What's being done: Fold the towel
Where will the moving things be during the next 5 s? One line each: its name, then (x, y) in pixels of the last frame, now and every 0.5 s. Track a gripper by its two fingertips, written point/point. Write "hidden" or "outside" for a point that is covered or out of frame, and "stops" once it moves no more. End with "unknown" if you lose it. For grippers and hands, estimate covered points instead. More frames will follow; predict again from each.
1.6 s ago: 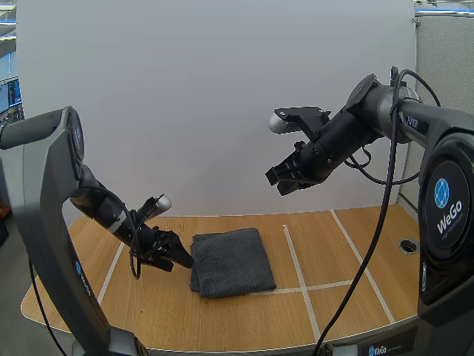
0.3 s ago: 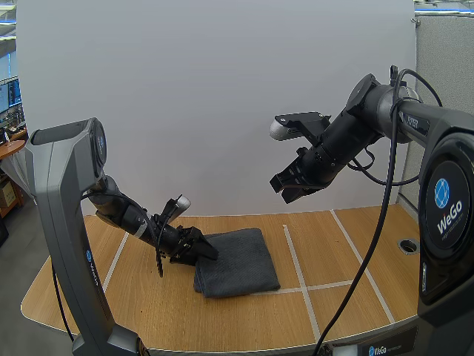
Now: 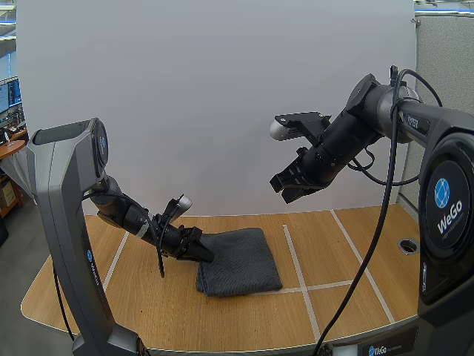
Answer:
dark gray towel: (238, 263) (200, 258) (161, 253) (119, 244) (96, 236) (91, 237) (89, 233) (99, 233) (108, 234) stops
left gripper: (213, 258)/(207, 260) (175, 253)/(170, 254) (138, 247)/(134, 249) (97, 233)/(93, 234) (72, 221)/(69, 223) (65, 226)/(62, 227) (64, 217)/(61, 218) (87, 213)/(84, 215) (105, 214)/(98, 219) (109, 212)/(97, 217) (96, 204)/(78, 203)

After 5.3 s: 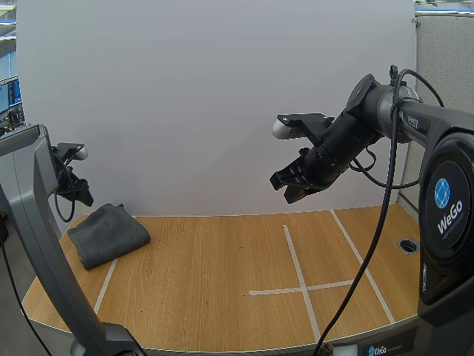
dark gray towel: (108, 236) (108, 236) (108, 236) (111, 236) (114, 235) (101, 231) (87, 229) stops
left gripper: (91, 203)/(73, 200) (66, 228)/(47, 229) (80, 243)/(60, 255) (90, 245)/(74, 257) (98, 245)/(88, 253) (85, 238)/(80, 242) (71, 232)/(68, 234) stops

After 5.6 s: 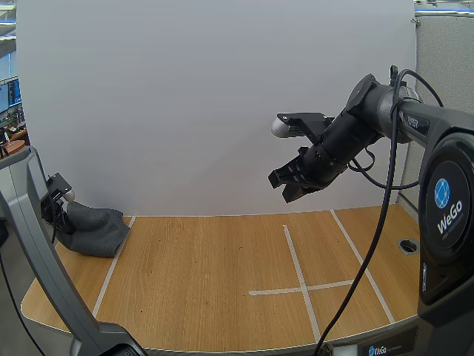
left gripper: (73, 231)/(70, 232) (73, 233)/(68, 234) (64, 224)/(48, 220) (70, 158)/(54, 160) (75, 93)/(59, 100) (80, 51)/(63, 63) (84, 47)/(67, 59) (84, 47)/(66, 59) (96, 49)/(78, 59) (126, 64)/(93, 69) (152, 95)/(87, 96)
right gripper: (272, 181)/(286, 199) (270, 180)/(286, 199) (270, 180)/(286, 199) (267, 152)/(285, 168) (265, 124)/(284, 137) (259, 103)/(282, 108) (250, 93)/(279, 81) (289, 184)/(353, 177) (283, 260)/(359, 243) stops

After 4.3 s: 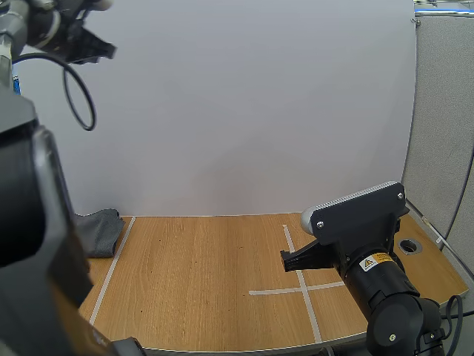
left gripper: (115, 52)/(96, 59) (142, 82)/(89, 85) (163, 127)/(82, 125) (162, 212)/(75, 207) (169, 241)/(80, 235) (176, 269)/(84, 264) (178, 283)/(82, 275) (179, 294)/(77, 283) stops
right gripper: (282, 261)/(358, 244) (282, 261)/(358, 244) (282, 261)/(358, 244) (282, 261)/(358, 244) (282, 261)/(358, 244) (282, 261)/(358, 244) (282, 261)/(358, 244) (282, 261)/(358, 244) (282, 261)/(358, 244) (290, 259)/(368, 247) (291, 272)/(371, 262)

